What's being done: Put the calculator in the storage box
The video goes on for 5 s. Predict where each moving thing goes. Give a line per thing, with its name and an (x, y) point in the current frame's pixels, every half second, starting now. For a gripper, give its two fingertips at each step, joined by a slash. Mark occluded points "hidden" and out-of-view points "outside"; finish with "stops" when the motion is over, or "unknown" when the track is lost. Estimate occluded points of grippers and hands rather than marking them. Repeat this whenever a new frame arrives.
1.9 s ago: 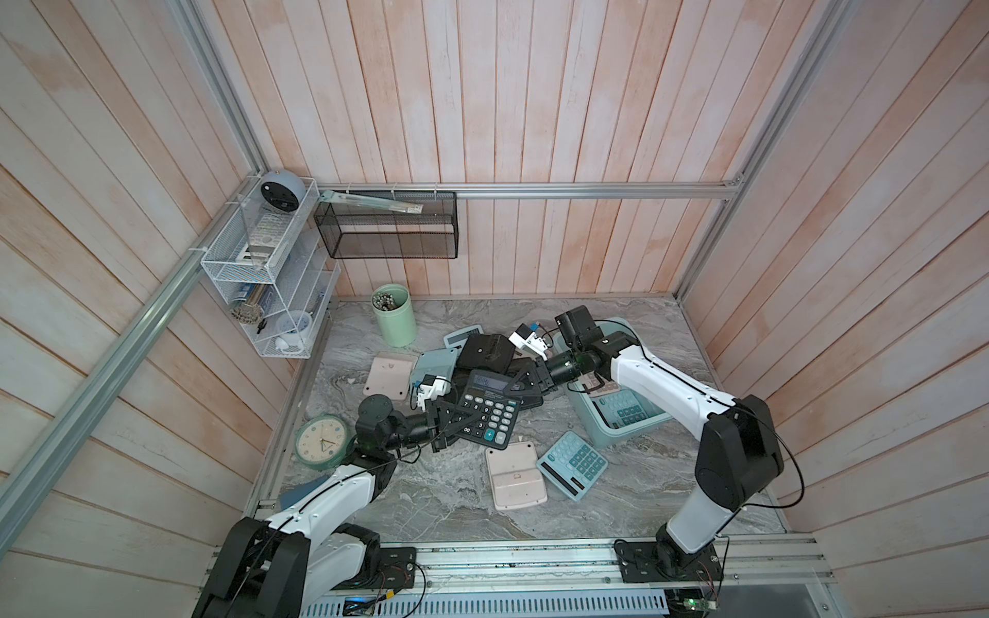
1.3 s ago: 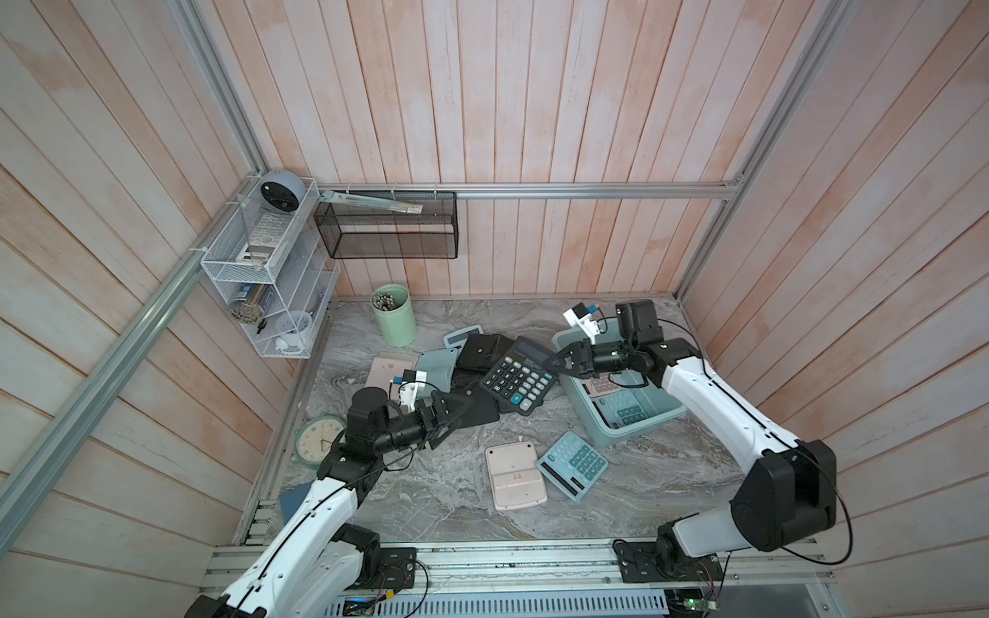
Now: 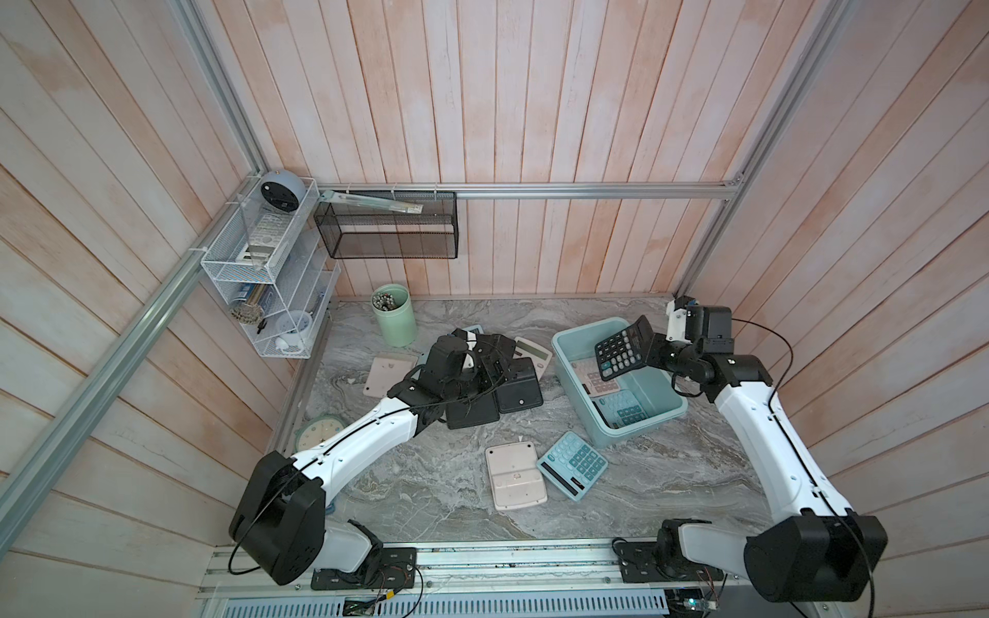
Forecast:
black calculator: (624, 349) (624, 338) (612, 358) (605, 364) (606, 367) stops
robot's left gripper: (493, 383)/(519, 365) (488, 353)/(517, 334) (476, 359)/(503, 333) (460, 354)/(486, 327) (463, 353)/(489, 325) (465, 351)/(491, 323) (459, 360)/(486, 332) (443, 426)/(473, 397) (458, 464)/(486, 434) (463, 479)/(490, 450) (468, 485)/(492, 458)
robot's right gripper: (644, 346)/(650, 348) (645, 338)/(651, 339) (629, 354)/(635, 355) (616, 359)/(623, 359) (622, 356)/(638, 358) (632, 329)/(653, 334) (638, 337)/(661, 346) (578, 378)/(599, 378) (549, 451)/(569, 444) (534, 478)/(555, 470) (523, 493)/(544, 486)

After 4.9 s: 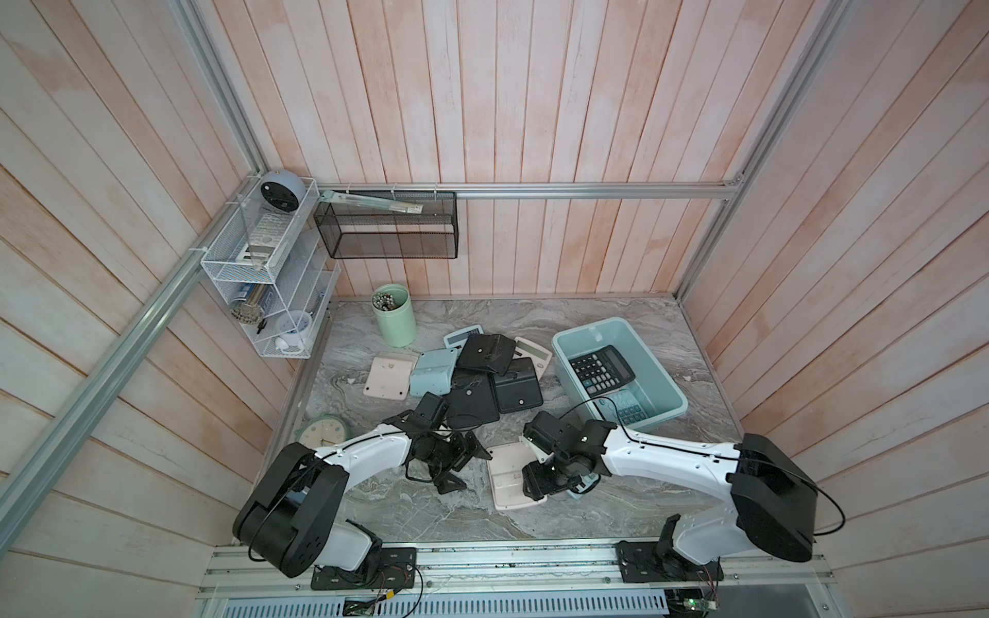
pink calculator: (515, 476) (508, 473) (504, 467) (497, 444) (491, 422) (496, 383) (498, 370) (495, 377) (489, 386) (491, 374) (587, 329)
robot's left gripper: (466, 486)/(490, 459) (477, 481)/(496, 453) (483, 472)/(495, 450) (491, 452)/(494, 444) (482, 422)/(485, 416) (487, 374)/(489, 367) (492, 365)/(493, 357) (488, 384)/(490, 377) (488, 389)/(489, 383) (484, 385)/(494, 353) (459, 350)/(478, 311)
robot's right gripper: (525, 491)/(547, 484) (516, 493)/(539, 484) (510, 485)/(531, 477) (500, 472)/(518, 467) (507, 450)/(531, 439) (526, 424)/(556, 399) (518, 398)/(548, 367) (507, 396)/(527, 367) (502, 391)/(506, 385) (515, 379)/(520, 373) (608, 337)/(615, 335)

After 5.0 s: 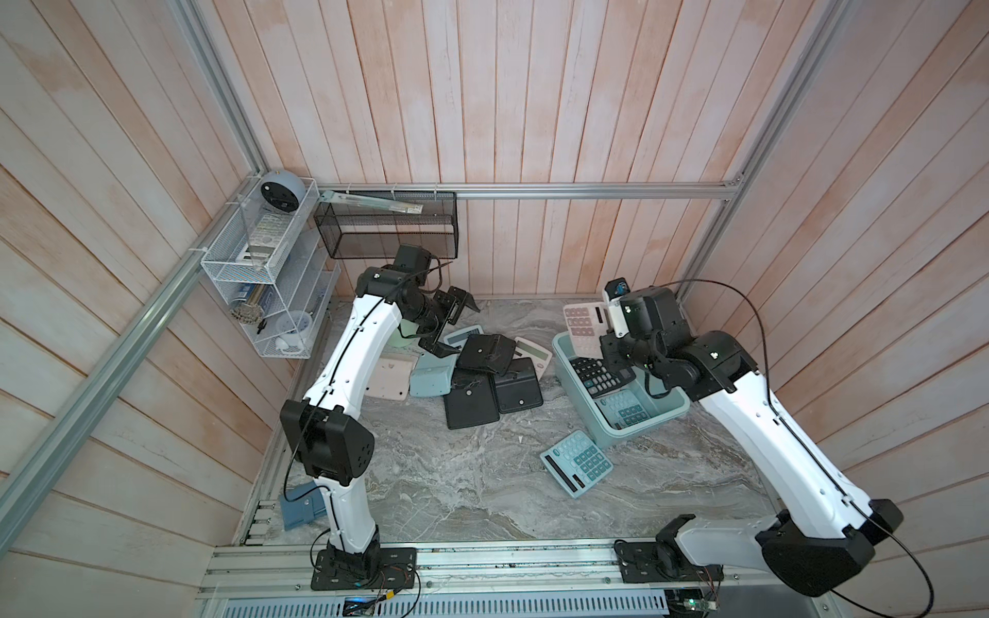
pink calculator: (587, 329) (637, 369) (615, 400) (623, 406) (632, 410) (633, 411) (629, 406) (620, 399) (612, 391) stops
robot's left gripper: (459, 350)/(478, 311) (457, 350)/(480, 317) (452, 357)/(476, 326) (449, 359)/(475, 329) (447, 363)/(474, 333) (450, 369)/(479, 340) (453, 370)/(481, 342) (452, 376)/(481, 348) (447, 380)/(479, 354) (460, 424)/(490, 394) (513, 452)/(536, 418)
robot's right gripper: (608, 337)/(615, 335) (649, 366)/(656, 364) (624, 395)/(630, 393) (635, 406)/(642, 405) (645, 405)/(665, 401) (649, 383)/(675, 381) (655, 378)/(682, 385) (646, 370)/(660, 375) (642, 378)/(655, 384) (646, 378)/(663, 387) (645, 391)/(664, 401)

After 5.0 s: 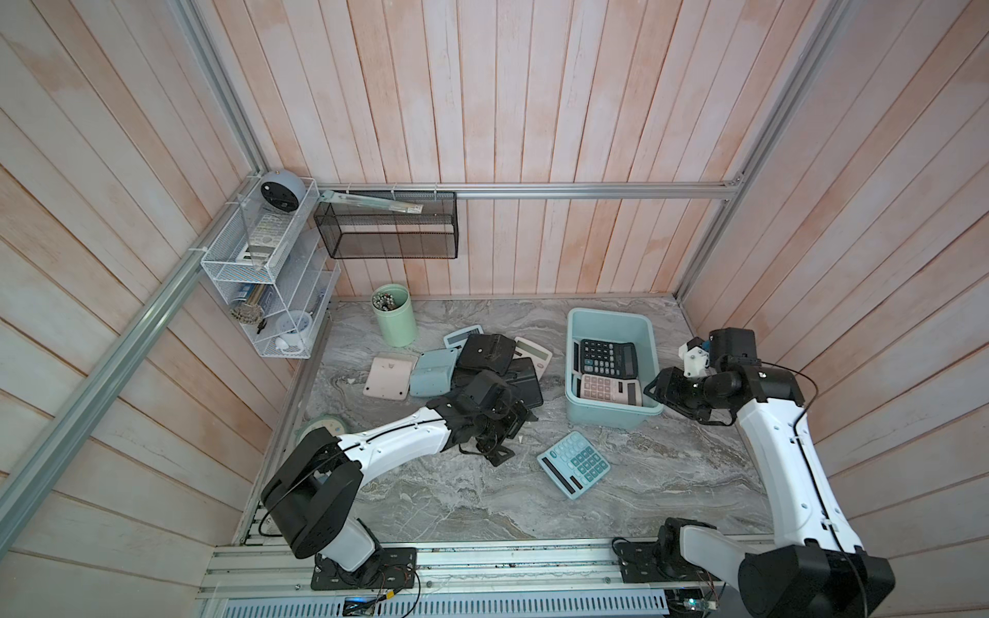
light blue calculator: (573, 465) (573, 465) (569, 463) (531, 445) (509, 418) (526, 393) (537, 377) (555, 362) (601, 336) (611, 334) (604, 339)
robot's left gripper: (513, 452)/(536, 418) (534, 472)/(549, 448) (550, 463)/(552, 460) (508, 436)/(508, 436) (474, 404)/(474, 404) (499, 386)/(499, 386) (507, 374)/(507, 374) (498, 373)/(516, 339) (493, 354)/(510, 320) (483, 349)/(499, 315) (477, 348)/(494, 314)
robot's right gripper: (645, 391)/(664, 401) (642, 400)/(661, 411) (642, 402)/(659, 414) (634, 400)/(649, 413) (594, 386)/(603, 399) (558, 368)/(563, 381) (553, 363)/(555, 370) (562, 353)/(563, 357) (636, 326)/(638, 330) (630, 327)/(633, 330) (611, 329)/(614, 333)

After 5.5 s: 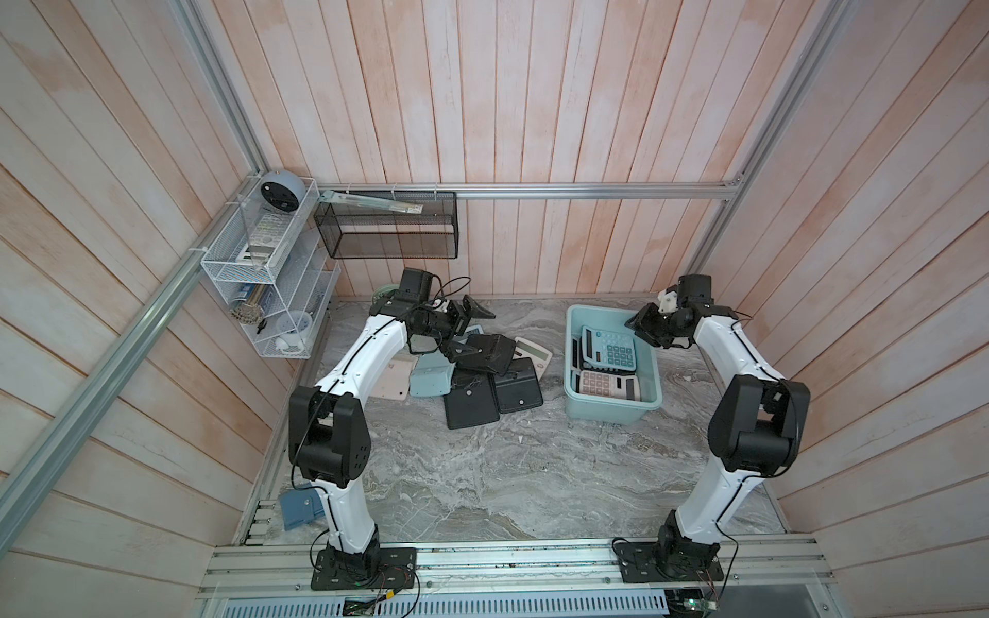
robot's left gripper: (477, 350)/(494, 316) (472, 351)/(489, 318) (468, 358)/(486, 324) (468, 359)/(486, 326) (462, 360)/(481, 328) (421, 384)/(442, 353) (442, 370)/(458, 337) (458, 365)/(464, 330) (451, 356)/(466, 325) (454, 357)/(470, 328) (464, 365)/(479, 335)
robot's right gripper: (625, 324)/(635, 333) (605, 337)/(610, 340) (584, 341)/(587, 343) (613, 331)/(617, 335) (581, 341)/(585, 344) (584, 318)/(590, 323) (512, 312)/(522, 318) (499, 314)/(514, 322) (502, 347)/(520, 358) (493, 346)/(508, 358) (494, 339)/(503, 348)

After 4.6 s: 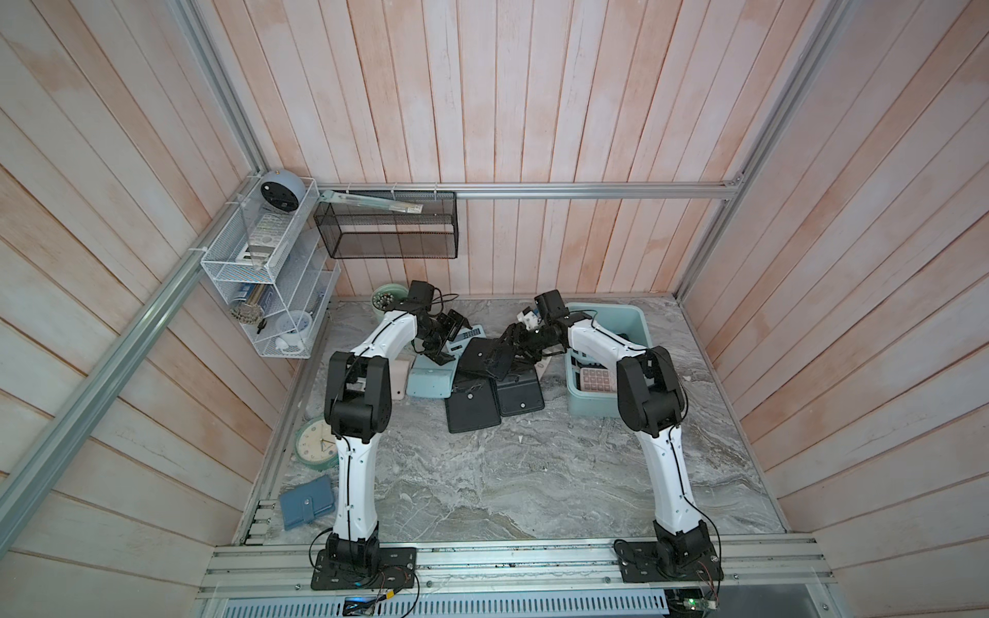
black calculator: (485, 358) (487, 354) (485, 351) (510, 320) (590, 311) (613, 331) (611, 349) (595, 355) (598, 367) (604, 380) (610, 392)
robot's left gripper: (455, 358)/(471, 328) (465, 365)/(479, 335) (461, 357)/(474, 326) (446, 332)/(458, 297) (458, 339)/(477, 306) (460, 344)/(479, 312) (458, 357)/(478, 325) (458, 359)/(479, 327) (456, 376)/(476, 344) stops
robot's right gripper: (493, 346)/(507, 358) (494, 339)/(501, 348) (492, 336)/(494, 340) (519, 304)/(521, 308) (609, 288)/(611, 292) (627, 317)/(632, 320) (601, 330)/(608, 331) (588, 348)/(594, 348) (593, 365)/(600, 364) (593, 374)/(599, 374) (579, 385)/(597, 388)

